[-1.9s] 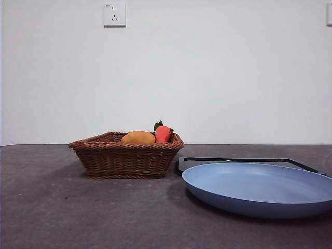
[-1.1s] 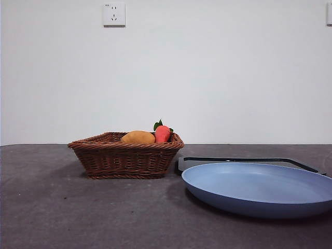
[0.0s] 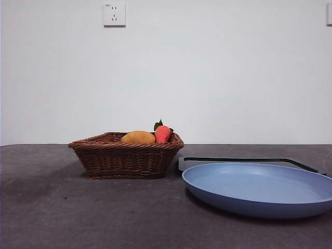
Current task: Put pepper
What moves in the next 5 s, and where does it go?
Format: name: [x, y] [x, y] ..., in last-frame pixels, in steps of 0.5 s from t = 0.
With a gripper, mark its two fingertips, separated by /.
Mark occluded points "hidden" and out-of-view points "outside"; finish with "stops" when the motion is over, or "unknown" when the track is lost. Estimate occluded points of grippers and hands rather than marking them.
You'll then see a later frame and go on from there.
blue plate: [261, 190] [261, 190] [261, 190] [261, 190] [261, 190] [262, 147] [277, 63] [285, 23] [285, 20] [285, 24] [282, 51]
brown wicker basket: [127, 156] [127, 156] [127, 156] [127, 156] [127, 156] [127, 156] [127, 156] [127, 156] [127, 156] [131, 156] [133, 156]
left gripper: outside outside outside outside outside [33, 38]/[61, 13] [81, 73]/[109, 60] [117, 126]/[145, 123] [117, 155]/[148, 153] [118, 162]/[140, 160] [122, 106]/[139, 108]
right gripper: outside outside [302, 129]/[331, 142] [305, 157]/[331, 171] [312, 183]/[324, 192] [319, 140]/[325, 147] outside outside outside outside outside

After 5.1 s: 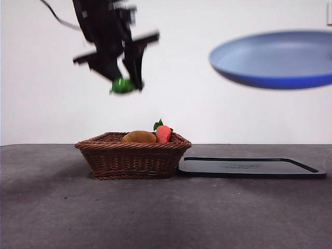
blue plate: [282, 60] [257, 106] [258, 111] [260, 112] [257, 117] [247, 140] [249, 156] [249, 159] stops
green pepper: [127, 86] [207, 34] [240, 99] [246, 103] [245, 108] [242, 136] [243, 152] [243, 156] stops
left gripper: [122, 87]/[141, 91] [208, 44]/[228, 40] [236, 106]/[257, 108] [233, 111]/[261, 112] outside outside outside outside outside outside outside
right gripper: outside [310, 107]/[314, 113] [314, 110]/[317, 115] [319, 110]/[322, 116] [314, 117]/[317, 122] [293, 137]/[295, 144] [293, 155]/[296, 160] [292, 127]/[306, 133] outside outside outside

